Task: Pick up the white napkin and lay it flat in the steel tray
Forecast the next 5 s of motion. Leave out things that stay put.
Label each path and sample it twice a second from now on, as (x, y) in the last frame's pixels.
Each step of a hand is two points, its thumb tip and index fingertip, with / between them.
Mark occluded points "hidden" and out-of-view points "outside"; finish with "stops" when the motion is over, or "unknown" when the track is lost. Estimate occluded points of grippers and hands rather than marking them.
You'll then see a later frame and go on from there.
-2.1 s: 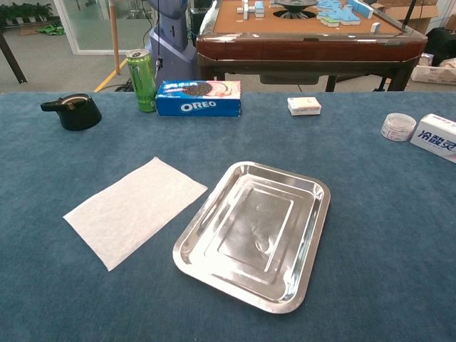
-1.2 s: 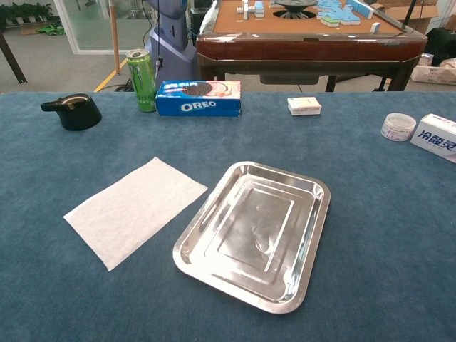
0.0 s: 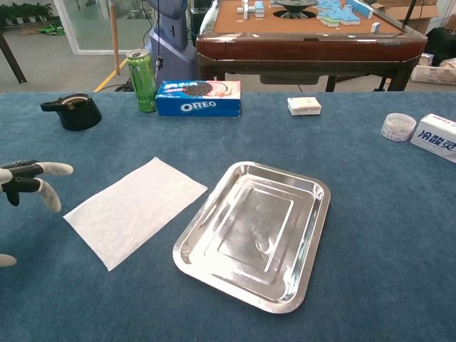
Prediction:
white napkin: (133, 209) (133, 209) (133, 209) (133, 209) (133, 209) (133, 209) (137, 204) (138, 199) (139, 194) (141, 186) (141, 179)
white five-fingered robot hand: (15, 261)/(56, 210) (43, 258)/(77, 211) (54, 257)/(84, 213) (65, 256)/(92, 216) (75, 255)/(99, 217) (89, 252)/(108, 217) (98, 241)/(105, 214) (99, 227)/(102, 216) (98, 214)/(100, 210) (96, 198)/(98, 194) (90, 177)/(93, 173)

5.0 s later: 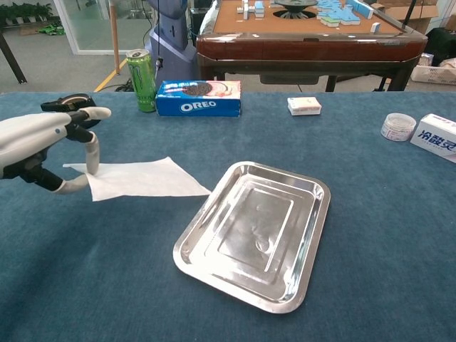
white napkin: (141, 179) (160, 155) (173, 162) (209, 137) (207, 152) (202, 197) (194, 223) (208, 240) (215, 239) (228, 233) (238, 229)
white five-fingered robot hand: (90, 177)/(93, 173) (119, 138)/(120, 133) (150, 107)/(151, 102) (176, 85)/(177, 80) (174, 118)/(175, 112) (156, 167)/(159, 162) (150, 208)/(154, 202) (157, 232)/(161, 227) (166, 235)/(169, 230) (183, 238)/(186, 234) (196, 244)/(201, 236)

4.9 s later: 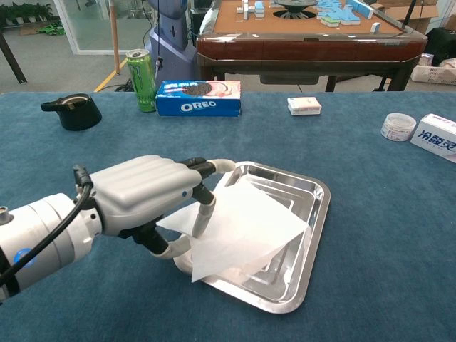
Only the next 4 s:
white napkin: (236, 229) (245, 231) (253, 233) stops
white five-fingered robot hand: (193, 240)/(196, 236) (209, 257)/(223, 237) (221, 266)/(249, 230) (227, 269)/(264, 221) (227, 269)/(274, 212) (205, 262)/(266, 189) (155, 231)/(214, 152) (47, 195)/(102, 112) outside

